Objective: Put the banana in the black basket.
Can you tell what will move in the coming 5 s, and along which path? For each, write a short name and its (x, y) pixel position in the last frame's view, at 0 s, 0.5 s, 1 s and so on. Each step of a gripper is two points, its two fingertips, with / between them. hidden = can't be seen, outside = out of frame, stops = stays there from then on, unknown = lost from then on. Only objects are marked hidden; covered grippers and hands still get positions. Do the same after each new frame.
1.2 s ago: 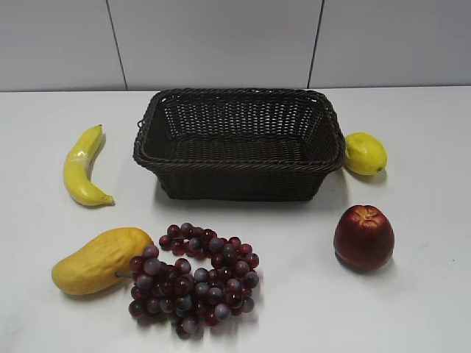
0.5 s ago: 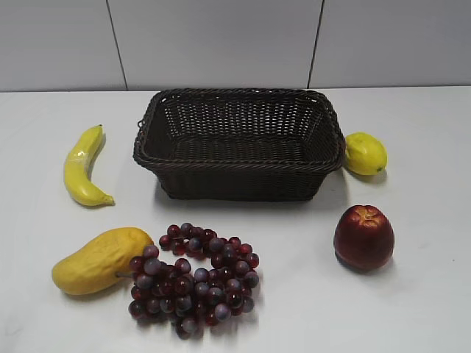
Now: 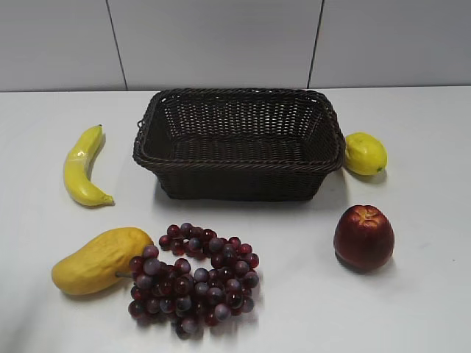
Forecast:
yellow banana: (81, 167) (81, 167) (81, 167) (78, 158) (74, 147) (82, 113) (110, 37) (203, 37) (238, 113) (253, 144) (253, 151)
robot's left gripper: outside outside/(14, 107) (52, 129)/(87, 127) (69, 153)/(104, 152) (82, 163)/(110, 163) (58, 88)/(85, 90) (118, 1)/(141, 16) outside/(258, 12) (254, 98)/(264, 120) (249, 98)/(265, 132) (240, 23)/(260, 56)

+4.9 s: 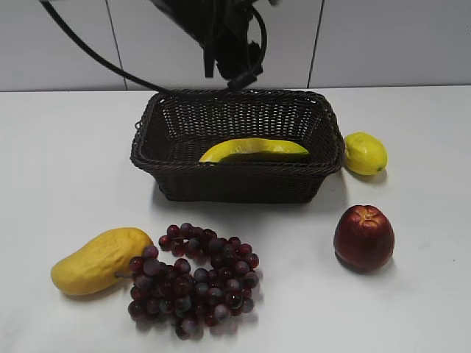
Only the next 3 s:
robot's left gripper: (251, 44)/(270, 79) (124, 21)/(156, 37) (24, 30)/(62, 34) outside outside outside outside

